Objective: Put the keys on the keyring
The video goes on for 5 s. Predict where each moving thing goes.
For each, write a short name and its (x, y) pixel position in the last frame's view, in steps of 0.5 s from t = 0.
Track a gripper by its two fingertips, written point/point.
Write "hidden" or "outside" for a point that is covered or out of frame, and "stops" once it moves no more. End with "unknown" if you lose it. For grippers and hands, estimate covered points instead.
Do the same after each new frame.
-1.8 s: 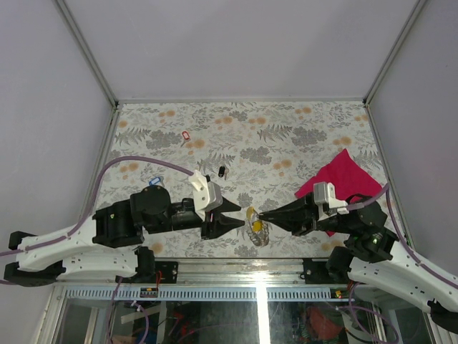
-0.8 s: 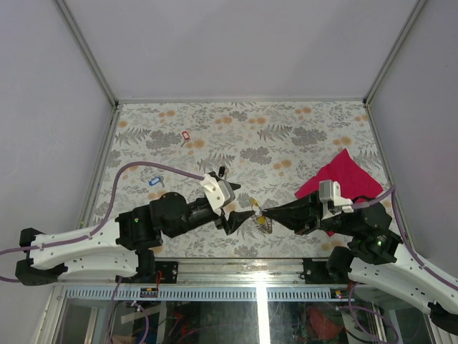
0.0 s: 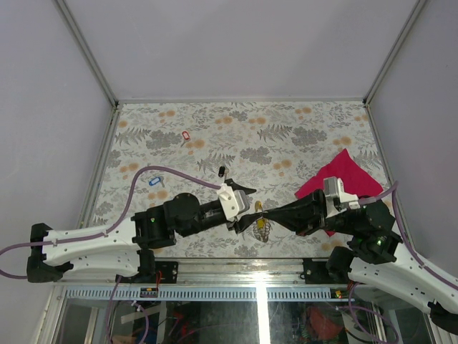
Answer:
metal keyring with yellow-tagged key: (261, 223) (263, 226) (265, 228) (265, 232) (261, 233) (254, 233) (248, 230) (241, 226) (238, 227) (240, 229) (244, 233)
robot's left gripper: (258, 193)/(266, 212) (264, 203)/(266, 209) (265, 207)/(267, 213) (266, 213)/(268, 218) (262, 214)/(264, 219) (257, 214)/(258, 219) (250, 210)/(252, 215) (241, 205)/(243, 210) (238, 207)/(240, 212) (240, 209)/(242, 214) (245, 214)/(246, 219)
robot's right gripper: (263, 212)/(263, 212) (264, 212)/(264, 212) (267, 211)/(267, 210) (274, 209)/(275, 200) (284, 213)/(286, 203) (271, 218)/(272, 208) (263, 214)/(263, 206) (253, 209)/(254, 202) (242, 217)/(242, 211) (256, 214)/(257, 207) (256, 223)/(256, 215)

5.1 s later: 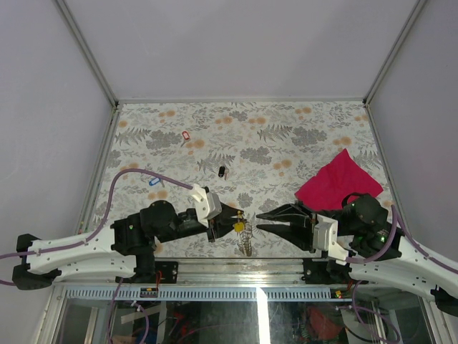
robot's right gripper: (256, 225)/(256, 217) (255, 230)/(254, 221) (253, 233)/(253, 225) (253, 231)/(252, 225) (252, 231)/(252, 224) (252, 231)/(252, 223) (252, 231)/(251, 223) (251, 228)/(250, 225) (252, 225)/(252, 225) (254, 221)/(254, 219) (252, 221)/(252, 220)

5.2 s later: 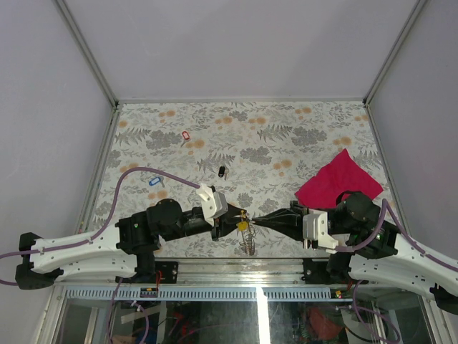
metal keyring with yellow-tagged key: (248, 233) (255, 228) (255, 227) (252, 230) (246, 233) (248, 238) (255, 224) (254, 222) (254, 221) (260, 232) (263, 241)
robot's left gripper: (248, 214)/(250, 220) (248, 214)/(250, 222) (244, 210)/(248, 222) (241, 209)/(245, 222) (239, 208)/(243, 221) (240, 208)/(243, 218) (235, 203)/(239, 215) (247, 206)/(252, 218) (250, 207)/(251, 211) (258, 217)/(259, 221) (265, 226)/(265, 231)
robot's right gripper: (252, 221)/(252, 221) (256, 219)/(256, 219) (258, 223)/(258, 223) (260, 224)/(260, 224) (251, 223)/(251, 223) (251, 222)/(251, 222) (260, 213)/(260, 213) (259, 210)/(259, 210) (260, 209)/(260, 209) (267, 221)/(267, 221) (271, 237)/(271, 237)

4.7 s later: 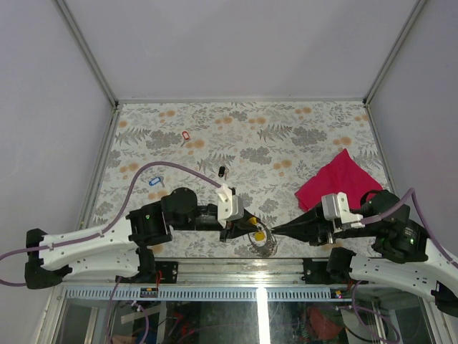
metal keyring with yellow-tagged key: (263, 237) (263, 244) (264, 242) (264, 234) (263, 224) (259, 221) (257, 223) (255, 223) (257, 223) (258, 223) (253, 222)
robot's left gripper: (262, 222)/(262, 227) (268, 229)/(268, 233) (267, 230)/(266, 235) (263, 217)/(263, 228) (245, 203)/(248, 221) (243, 199)/(246, 215) (255, 207)/(256, 218) (256, 206)/(256, 217) (258, 212)/(258, 217) stops
robot's right gripper: (271, 230)/(271, 230) (271, 241)/(271, 241) (268, 234)/(268, 234) (267, 226)/(267, 226) (265, 215)/(265, 215) (262, 211)/(262, 211) (260, 213)/(260, 213) (259, 213)/(259, 213) (257, 213)/(257, 213) (260, 215)/(260, 212) (273, 218)/(275, 208)

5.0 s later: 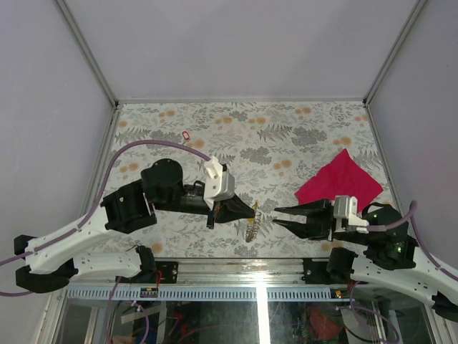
metal keyring with yellow-tagged key: (253, 222) (252, 223) (252, 225) (250, 224) (253, 223) (260, 221) (267, 227) (265, 225) (265, 216) (265, 220) (264, 226)
robot's left gripper: (256, 214)/(256, 214) (255, 216)/(255, 216) (254, 217)/(254, 217) (254, 218)/(254, 218) (253, 219)/(253, 219) (243, 214)/(243, 222) (234, 211)/(236, 219) (238, 203)/(241, 212) (227, 175)/(232, 178) (215, 167)/(221, 168) (223, 163)/(228, 165)
robot's right gripper: (272, 218)/(274, 209) (266, 219)/(268, 210) (255, 220)/(255, 215) (254, 220)/(255, 217) (253, 218)/(253, 218) (261, 216)/(261, 216) (265, 222)/(265, 222) (264, 225)/(264, 225) (267, 208)/(267, 208) (266, 209)/(266, 209) (267, 219)/(267, 219)

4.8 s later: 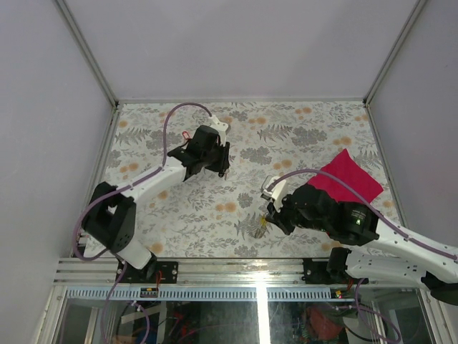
key with black tag: (223, 172) (223, 172) (223, 172) (224, 172) hidden hidden hidden hidden hidden (247, 206) hidden
robot's left gripper: (221, 162)/(227, 164) (223, 163)/(229, 165) (220, 161)/(227, 162) (220, 164)/(227, 165) (223, 165)/(227, 166) (229, 181)/(233, 182) (229, 184)/(232, 186) (240, 198)/(244, 200) (247, 198)/(253, 202) (240, 200)/(246, 204) (241, 204)/(248, 209)

